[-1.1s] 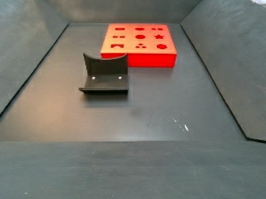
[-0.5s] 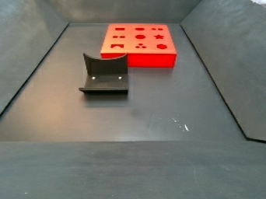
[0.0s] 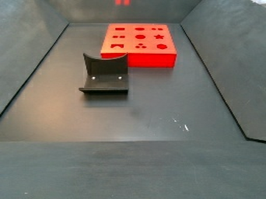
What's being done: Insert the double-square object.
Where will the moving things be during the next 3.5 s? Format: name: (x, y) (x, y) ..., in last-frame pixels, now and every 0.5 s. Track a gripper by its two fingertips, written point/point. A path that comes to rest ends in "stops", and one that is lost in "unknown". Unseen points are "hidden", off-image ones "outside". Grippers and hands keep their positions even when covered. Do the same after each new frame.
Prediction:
red double-square peg: (122, 0) (120, 6) (119, 12) (118, 17) (118, 21) (120, 21) (121, 27) (122, 34)
robot gripper: outside outside outside (109, 12)/(126, 12) (110, 16)/(126, 16) (112, 17)/(128, 17) (114, 22)/(129, 22) (115, 30)/(130, 30)

